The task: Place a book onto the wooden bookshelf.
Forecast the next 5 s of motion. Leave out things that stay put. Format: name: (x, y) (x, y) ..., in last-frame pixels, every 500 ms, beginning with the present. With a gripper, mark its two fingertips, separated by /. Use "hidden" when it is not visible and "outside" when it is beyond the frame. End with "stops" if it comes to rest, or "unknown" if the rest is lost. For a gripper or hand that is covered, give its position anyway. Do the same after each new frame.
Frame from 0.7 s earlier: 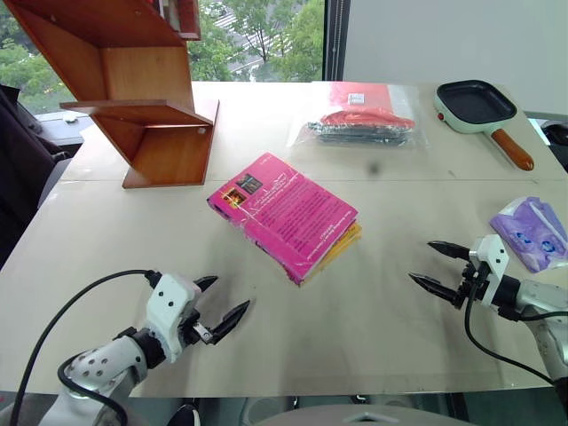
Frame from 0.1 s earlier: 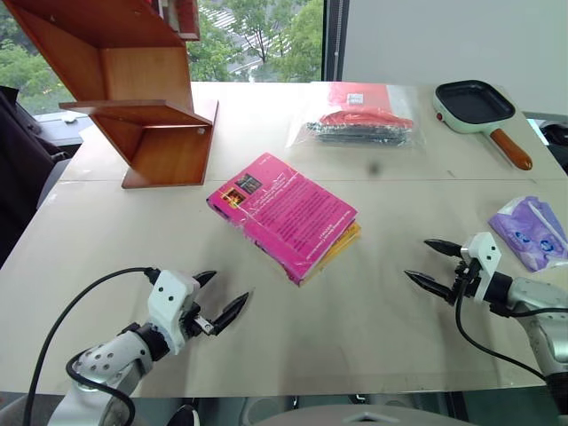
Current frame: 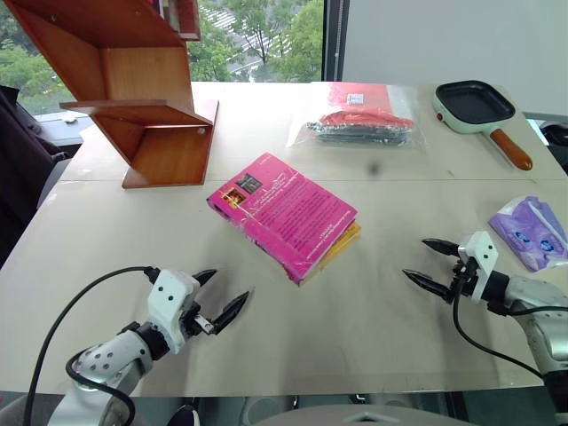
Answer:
pink book: (282, 215) (277, 217) (271, 219) (263, 223) (266, 222) (270, 220) (274, 217) (257, 142) (200, 71) (149, 75) (142, 80)
left gripper: (217, 270)/(249, 290) (200, 265)/(230, 291) (183, 261)/(211, 292) (176, 260)/(204, 291) (206, 250)/(215, 273) (238, 232)/(234, 251) (253, 217)/(247, 238) (239, 154)/(237, 180) (173, 83)/(177, 107) (108, 78)/(114, 94) (110, 79)/(114, 95)
right gripper: (422, 241)/(402, 270) (376, 220)/(365, 239) (331, 200)/(327, 208) (308, 200)/(307, 205) (344, 204)/(339, 223) (384, 214)/(376, 253) (406, 226)/(401, 279) (416, 200)/(409, 250) (421, 144)/(413, 188) (415, 112)/(409, 154) (408, 117)/(400, 159)

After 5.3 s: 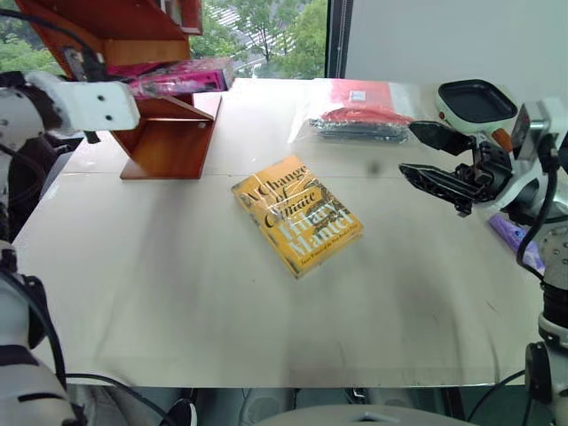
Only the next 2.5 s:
pink book: (158, 80) (131, 75) (119, 88) (114, 87) (123, 87) (130, 88)
left gripper: (138, 76)/(140, 91) (123, 67)/(127, 85) (91, 68)/(96, 91) (42, 75)/(82, 99) (130, 153)/(163, 178) (211, 235)/(240, 259)
right gripper: (408, 125)/(399, 166) (413, 125)/(400, 166) (416, 130)/(402, 171) (416, 130)/(402, 170) (422, 173)/(407, 212) (433, 217)/(415, 254)

